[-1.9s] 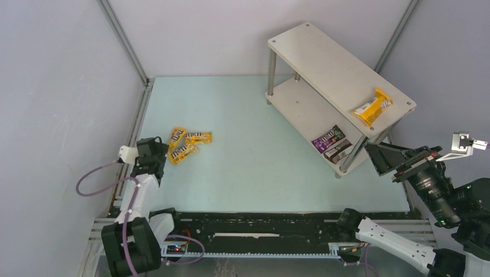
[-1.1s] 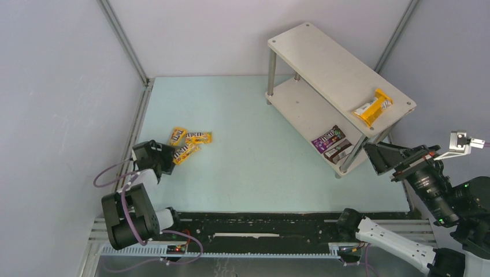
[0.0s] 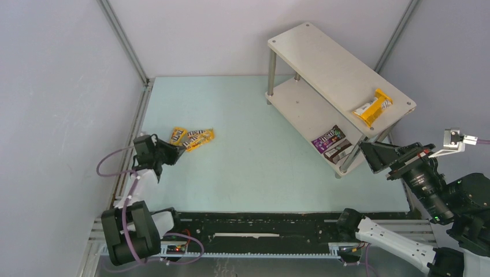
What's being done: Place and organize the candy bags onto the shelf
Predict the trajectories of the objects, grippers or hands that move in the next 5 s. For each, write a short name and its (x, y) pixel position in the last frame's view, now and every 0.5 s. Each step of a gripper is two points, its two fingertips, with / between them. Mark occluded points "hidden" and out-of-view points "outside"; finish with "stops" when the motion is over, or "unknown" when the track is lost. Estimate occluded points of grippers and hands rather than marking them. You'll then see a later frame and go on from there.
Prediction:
yellow M&M's bag: (192, 142) (201, 100) (293, 55) (339, 62) (351, 79) (355, 92) (358, 93) stops
left gripper: (185, 147)/(185, 149) (198, 96)/(198, 98) (292, 46)/(292, 48) (341, 50)/(341, 53) (347, 74)/(347, 76) (342, 93)/(342, 95) (345, 93)/(345, 96) (348, 95)/(348, 97) (343, 95)/(342, 99) (331, 94)/(327, 102) (312, 104)/(317, 110)
right gripper: (360, 142)/(374, 142) (355, 140)/(367, 139) (369, 139)/(381, 137) (376, 140)/(387, 138) (376, 141)/(387, 138) (373, 140)/(384, 138) (376, 142)/(388, 141) (378, 145)/(390, 144) (379, 145)/(390, 145) (379, 145)/(390, 145) (378, 132)/(388, 134)

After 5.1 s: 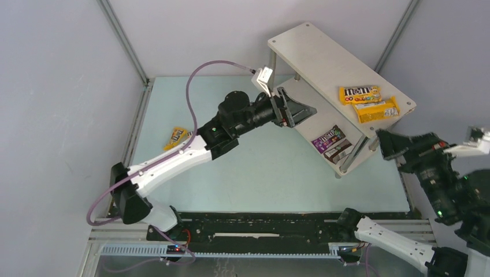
left gripper: (309, 106)/(316, 112) (256, 108)/(273, 124) (233, 118)/(254, 136) (224, 120)/(246, 138) (222, 118)/(244, 136) (226, 118)/(245, 131) (232, 118)/(245, 124) (202, 126)/(213, 134) (182, 132)/(192, 138) (187, 133)/(193, 138) (192, 134)/(194, 137)
right gripper: (377, 130)/(387, 132) (359, 132)/(363, 112) (365, 123)/(369, 109) (376, 110)/(375, 99) (378, 104)/(374, 92) (352, 121)/(353, 111) (310, 149)/(321, 143) (307, 172)/(319, 161) (307, 187)/(318, 174) stops

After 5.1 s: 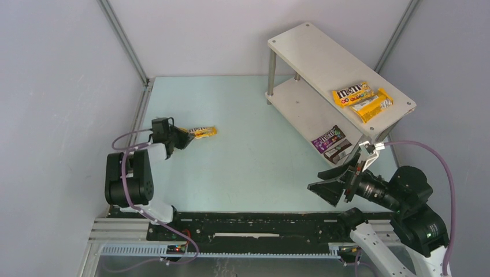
yellow M&M's bag: (203, 132) (234, 103) (270, 69) (315, 64) (330, 65) (336, 74) (336, 76) (335, 78) (336, 78) (339, 78) (341, 80)
left gripper: (194, 135)/(194, 137) (222, 106)/(222, 108) (254, 74)/(254, 76) (302, 69)/(303, 71) (319, 71)/(320, 73) (324, 79)/(325, 81) (315, 81)/(320, 83) (314, 80)/(319, 81) (324, 84)/(327, 86) (330, 86)/(333, 88) (335, 94)/(337, 97)
right gripper: (308, 187)/(318, 174) (332, 180)/(344, 169) (359, 171)/(374, 162) (369, 171)/(385, 167) (376, 173)/(391, 170) (376, 175)/(392, 172) (375, 175)/(390, 173) (375, 176)/(390, 174) (377, 177)/(391, 175) (375, 177)/(390, 175) (372, 176)/(388, 174)

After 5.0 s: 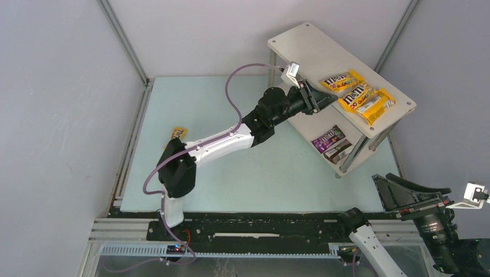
yellow M&M's bag: (175, 138) (175, 138) hidden (175, 138) (175, 138) (177, 136) (179, 133) (179, 132) (182, 130) (190, 125) (198, 119)
left gripper: (335, 95)/(338, 98) (276, 103)/(282, 106) (180, 124)/(190, 127) (171, 131)/(179, 139) (171, 135)/(176, 151) (171, 138)/(173, 149) (172, 138)/(172, 142) (173, 137)/(176, 147) (177, 134)/(181, 147) (185, 130)/(188, 138) (193, 126)/(195, 129)
right gripper: (372, 176)/(387, 174) (366, 173)/(381, 172) (353, 168)/(371, 168) (354, 168)/(372, 168) (354, 168)/(373, 168) (355, 169)/(373, 169) (356, 170)/(374, 170) stops

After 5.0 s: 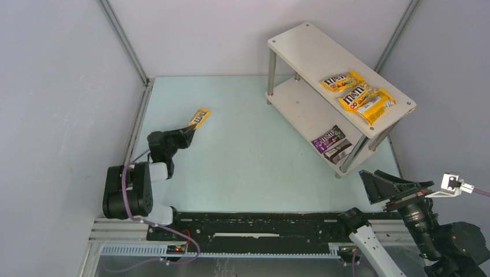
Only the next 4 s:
yellow M&M's bag: (198, 119) (253, 73) (297, 54) (317, 56) (324, 62) (323, 67) stops
left gripper: (194, 125)/(195, 129) (245, 84)/(246, 86) (291, 65)/(292, 67) (312, 65)/(313, 67) (321, 68)/(321, 71) (320, 68)/(320, 73) (252, 78)/(262, 87) (185, 88)/(204, 100) (125, 98)/(153, 112)
right gripper: (359, 171)/(375, 171) (362, 172)/(378, 171) (363, 173)/(379, 172) (364, 174)/(380, 174) (365, 175)/(382, 175) (367, 176)/(383, 175) (378, 178)/(396, 176) (390, 180)/(408, 176) (402, 181)/(420, 177)

